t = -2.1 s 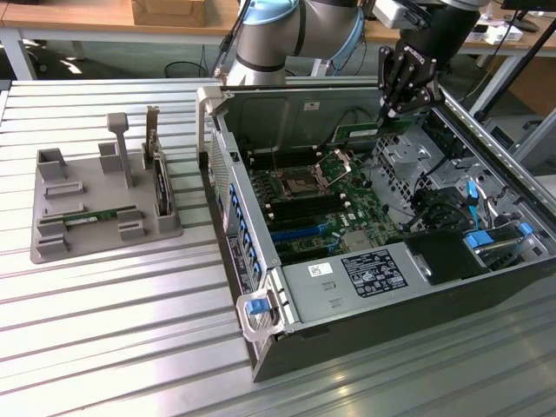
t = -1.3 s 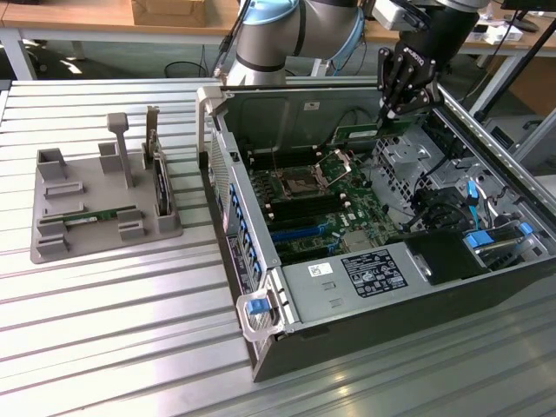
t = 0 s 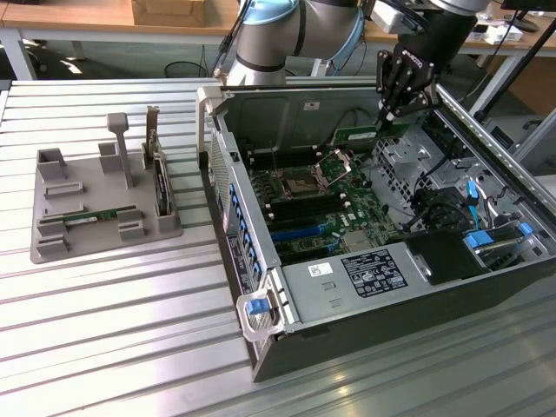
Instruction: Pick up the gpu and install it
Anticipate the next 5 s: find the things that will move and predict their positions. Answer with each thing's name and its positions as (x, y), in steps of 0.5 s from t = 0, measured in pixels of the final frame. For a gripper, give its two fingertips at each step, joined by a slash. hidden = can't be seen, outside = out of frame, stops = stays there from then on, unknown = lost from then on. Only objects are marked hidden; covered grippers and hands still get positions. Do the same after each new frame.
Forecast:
green RAM stick: (370, 134) (370, 135) (369, 137) (365, 145) (364, 148) (363, 148) (363, 149) stops
gripper: (380, 126)/(381, 127) (380, 127)/(381, 128) (379, 128)/(380, 128) (374, 139)/(375, 140) (373, 140)/(374, 141) (373, 141)/(373, 142) (372, 143)/(373, 144) stops

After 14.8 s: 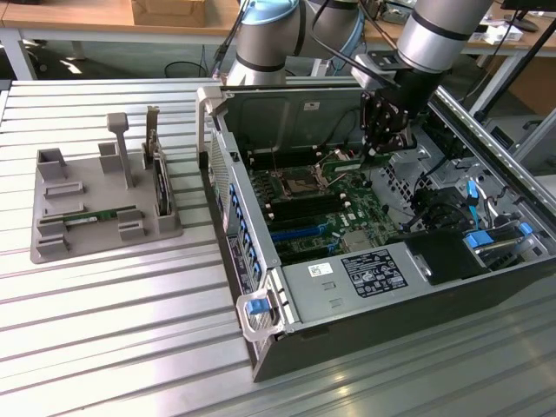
green RAM stick: (355, 166) (355, 166) (354, 167) (354, 169) (348, 174) (342, 179) (336, 184) (329, 189) (325, 193) (321, 198) (317, 201)
gripper: (364, 159)/(365, 160) (364, 160)/(364, 161) (363, 160)/(364, 161) (363, 161)/(364, 162) (362, 163)/(362, 164) (357, 166)/(357, 167) (351, 174)/(352, 175) (340, 181)/(340, 182) (334, 188)/(334, 189) (331, 191)/(332, 192) (326, 193)/(327, 194)

